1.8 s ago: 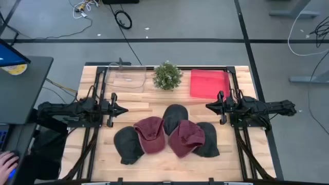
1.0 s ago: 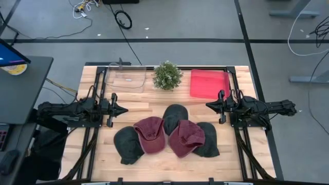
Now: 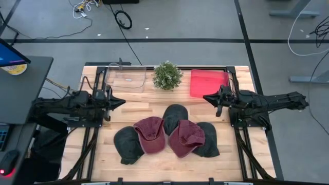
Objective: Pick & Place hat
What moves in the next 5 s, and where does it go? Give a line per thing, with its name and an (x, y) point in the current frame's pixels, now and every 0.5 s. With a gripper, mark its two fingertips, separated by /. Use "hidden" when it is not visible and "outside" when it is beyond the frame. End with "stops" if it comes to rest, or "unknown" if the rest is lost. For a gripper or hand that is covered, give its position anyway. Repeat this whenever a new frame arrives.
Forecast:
maroon baseball cap: (150, 134) (150, 134) (150, 134) (150, 134) (150, 134) (151, 133) (149, 123) (142, 99) (131, 79) (120, 69) (113, 71)
robot's left gripper: (126, 101)/(126, 102) (133, 106)/(134, 110) (134, 115)/(132, 122) (135, 121)/(132, 129) (138, 122)/(135, 130) (137, 126)/(137, 126) (142, 119)/(142, 119) (134, 96)/(134, 96) (126, 71)/(126, 71) (113, 55)/(113, 55) (109, 60)/(109, 60)
robot's right gripper: (202, 98)/(202, 97) (195, 106)/(196, 100) (192, 111)/(195, 103) (192, 112)/(195, 104) stops

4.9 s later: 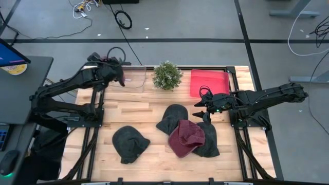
maroon baseball cap: (113, 71) (113, 71) (114, 71) (120, 73) (122, 73) (130, 76) stops
robot's left gripper: (109, 58)/(109, 58) (111, 62)/(111, 62) (117, 67)/(117, 67) (124, 71)/(124, 71) (129, 74)/(129, 74) (137, 83)/(137, 83) (137, 82)/(137, 85) (137, 76)/(137, 83) (129, 68)/(133, 76) (131, 70)/(136, 76) (130, 71)/(134, 74)

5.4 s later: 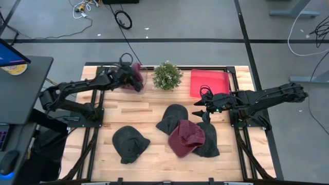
robot's left gripper: (136, 77)/(140, 80) (140, 83)/(143, 87) (137, 81)/(140, 86) (141, 102)/(142, 108) (141, 107)/(141, 113) (137, 114)/(137, 120) (131, 131)/(129, 137) (131, 134)/(128, 140) (130, 135)/(128, 141) (131, 140)/(127, 148) (131, 140)/(126, 150)
robot's right gripper: (192, 113)/(194, 105) (192, 113)/(194, 105) (195, 115)/(199, 108) (206, 134)/(208, 127) (208, 144)/(207, 139) (207, 141)/(207, 138) stops

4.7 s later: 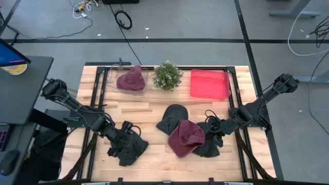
black baseball cap: (129, 146) (129, 146) (129, 146) (129, 146) (129, 146) (129, 146) (130, 146) (133, 145) (135, 143) (139, 136) (145, 124)
robot's left gripper: (132, 139)/(127, 149) (130, 142)/(124, 151) (130, 141)/(125, 150) (129, 141)/(124, 150) (129, 140)/(123, 149) (129, 140)/(123, 149) (129, 141)/(123, 149) (132, 140)/(127, 147) (131, 142)/(131, 142) (136, 136)/(135, 137) (146, 124)/(146, 125)
robot's right gripper: (205, 139)/(206, 136) (205, 139)/(206, 136) (205, 139)/(206, 136) (205, 139)/(206, 136) (205, 139)/(206, 136) (205, 139)/(206, 136) (205, 139)/(205, 137) (205, 139)/(205, 136) (205, 139)/(205, 136) (203, 141)/(203, 138) (194, 128)/(194, 125)

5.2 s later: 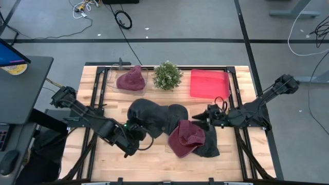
black baseball cap: (148, 118) (153, 112) (156, 109) (160, 109) (164, 110) (168, 110) (185, 104) (205, 89) (210, 83) (209, 80) (207, 82)
robot's left gripper: (147, 119)/(147, 119) (153, 114)/(153, 114) (156, 111)/(156, 112) (157, 111)/(157, 111) (156, 110)/(156, 110) (153, 113)/(153, 117) (148, 116)/(148, 121) (147, 119)/(147, 125) stops
robot's right gripper: (191, 121)/(191, 116) (182, 120)/(181, 110) (175, 116)/(174, 108) (165, 119)/(164, 111) (165, 115)/(165, 115) (168, 114)/(168, 114) (184, 102)/(184, 102) (203, 79)/(203, 79) (203, 74)/(203, 74) (203, 71)/(203, 71) (202, 74)/(202, 74)

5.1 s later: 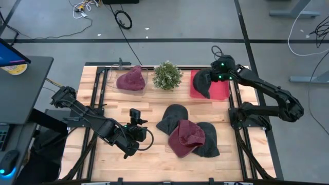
black baseball cap: (206, 82) (205, 83) (205, 84) (208, 85) (209, 86) (210, 86) (211, 86) (211, 86) (211, 86) (214, 86) (215, 86)
robot's right gripper: (203, 77)/(203, 77) (207, 78)/(207, 78) (213, 78)/(213, 78) (219, 77)/(219, 77) (222, 76)/(222, 76) (219, 80)/(223, 78) (222, 81)/(231, 77) (211, 91)/(216, 89) (213, 96)/(213, 96) (218, 91)/(218, 90) (220, 91)/(220, 91)

